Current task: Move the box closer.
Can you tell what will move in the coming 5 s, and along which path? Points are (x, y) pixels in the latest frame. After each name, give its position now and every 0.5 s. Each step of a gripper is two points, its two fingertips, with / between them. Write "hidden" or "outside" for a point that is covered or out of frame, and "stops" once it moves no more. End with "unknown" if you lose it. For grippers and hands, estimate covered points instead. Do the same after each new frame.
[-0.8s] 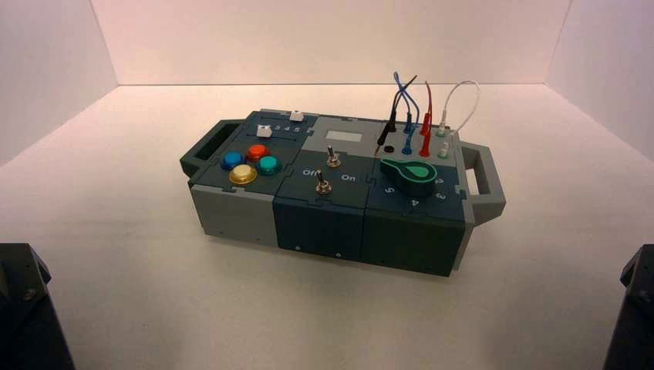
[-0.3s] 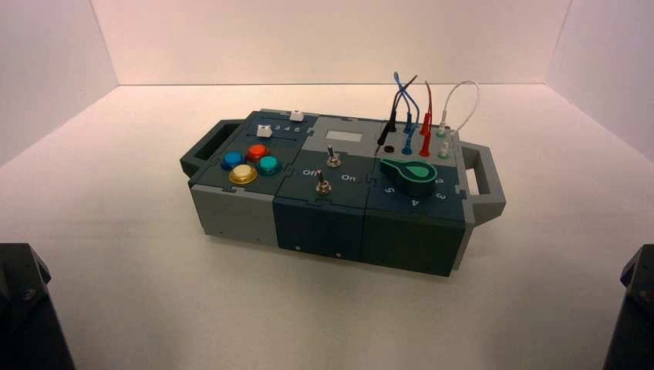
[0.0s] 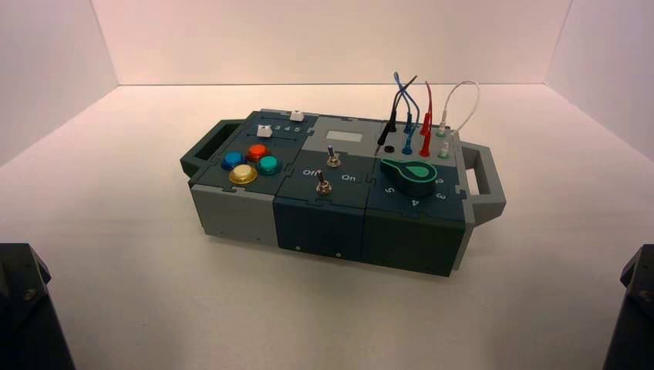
grey control box with buttons and wires: (339, 188) (339, 188) (339, 188) (339, 188) (339, 188) (339, 188) (339, 196) (337, 209) (336, 227) stops
robot's left gripper: outside outside outside (274, 61)/(274, 61) (288, 96)/(288, 96) (280, 112)/(280, 112) (282, 116)/(282, 116) (280, 133)/(280, 134) (269, 148)/(269, 148) (275, 149)/(275, 149) (269, 101)/(269, 101)
robot's right gripper: outside outside (486, 18)/(486, 18) (447, 74)/(447, 74) (433, 116)/(433, 116) (415, 131)/(415, 131) (408, 131)/(408, 131) (400, 142)/(400, 142) (401, 154)/(401, 154) (400, 154)/(400, 154) (397, 83)/(397, 83)

